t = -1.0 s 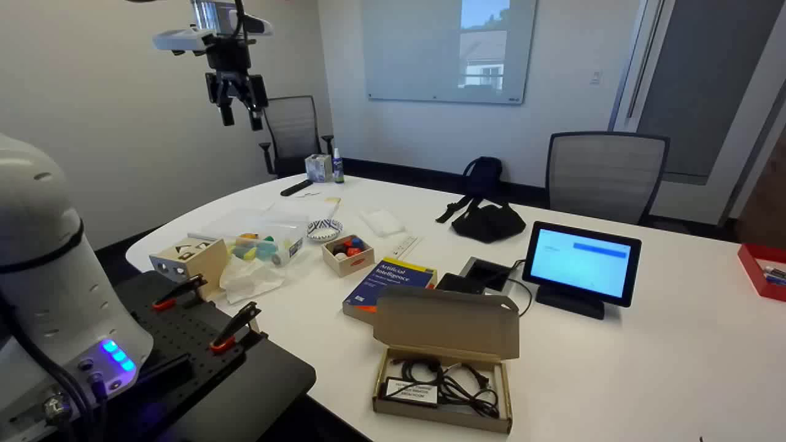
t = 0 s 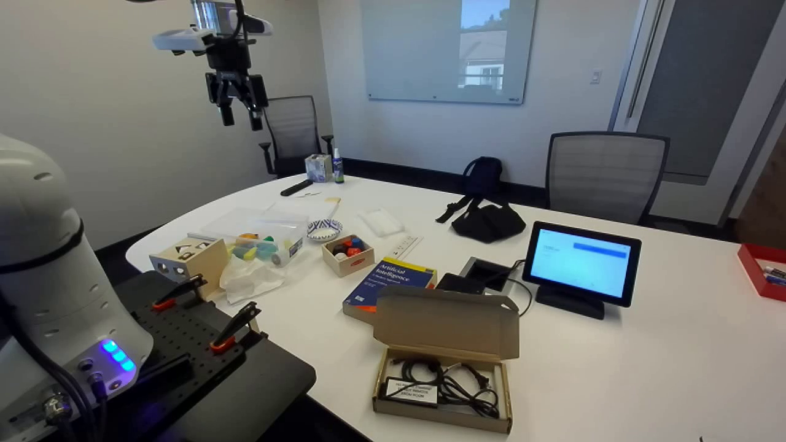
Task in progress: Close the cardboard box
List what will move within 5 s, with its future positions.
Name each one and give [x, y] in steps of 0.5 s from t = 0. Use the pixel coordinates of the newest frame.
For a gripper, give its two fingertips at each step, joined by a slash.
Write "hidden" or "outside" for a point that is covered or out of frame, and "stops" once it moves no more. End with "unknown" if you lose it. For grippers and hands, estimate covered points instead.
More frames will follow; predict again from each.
gripper: [258, 130]/[231, 126] [258, 130]/[231, 126] [258, 130]/[231, 126] [258, 130]/[231, 126] [269, 131]/[243, 125] [329, 159]/[308, 147] [372, 213]/[355, 199] [393, 256]/[382, 241] [408, 284]/[399, 270] [418, 303]/[409, 291] [419, 316]/[410, 308]

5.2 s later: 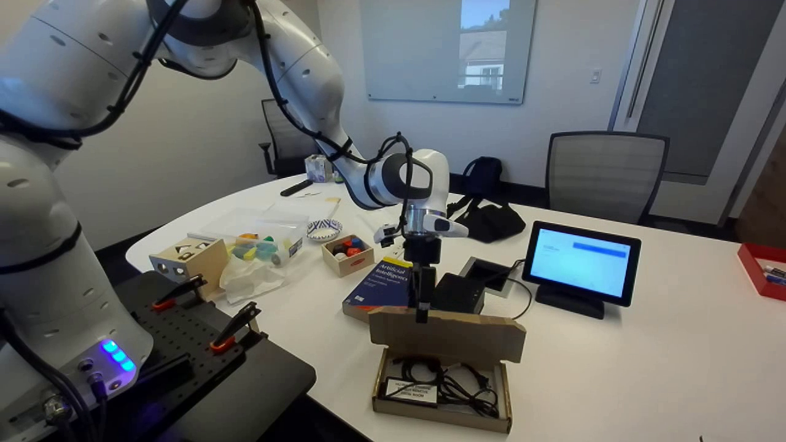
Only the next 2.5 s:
brown cardboard box: [445, 368] [444, 381] [442, 389] [437, 390] [436, 388] [438, 383]
gripper: [422, 321]/[413, 315] [409, 354]/[405, 345] [404, 390]/[405, 373] [399, 406]/[406, 383] [387, 409]/[399, 385] [393, 394]/[404, 371]

